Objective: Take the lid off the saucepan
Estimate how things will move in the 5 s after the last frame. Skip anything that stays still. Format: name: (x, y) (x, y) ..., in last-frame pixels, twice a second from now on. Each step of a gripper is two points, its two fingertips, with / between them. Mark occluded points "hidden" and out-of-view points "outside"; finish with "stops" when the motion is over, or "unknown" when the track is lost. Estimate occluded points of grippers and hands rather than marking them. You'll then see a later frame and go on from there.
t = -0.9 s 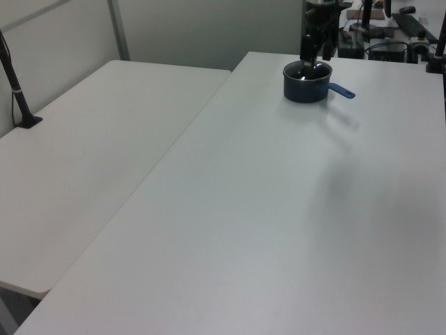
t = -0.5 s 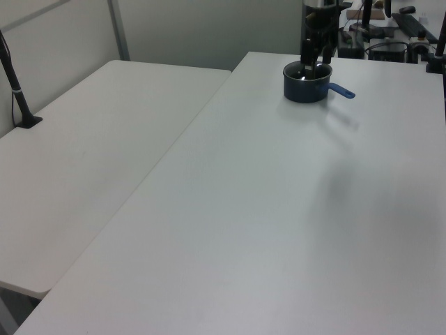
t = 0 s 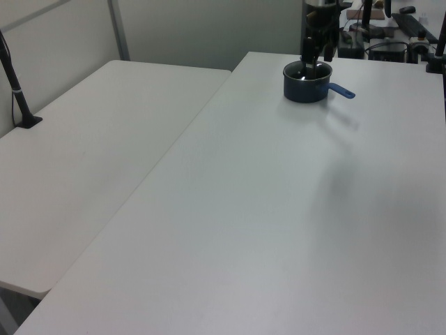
glass lid with blue knob: (307, 70) (307, 70) (307, 70) (307, 70) (307, 70) (307, 70) (308, 69) (305, 64) (300, 71) (310, 103) (323, 138)
gripper: (327, 62)/(312, 76) (337, 46)/(317, 56) (333, 47)/(312, 54) (321, 54)/(301, 59) (320, 55)/(301, 60) (317, 57)/(302, 61) (315, 58)/(302, 62) (312, 52)/(300, 55) (304, 57)/(292, 61) (311, 88)/(300, 95) (326, 130)/(318, 139)

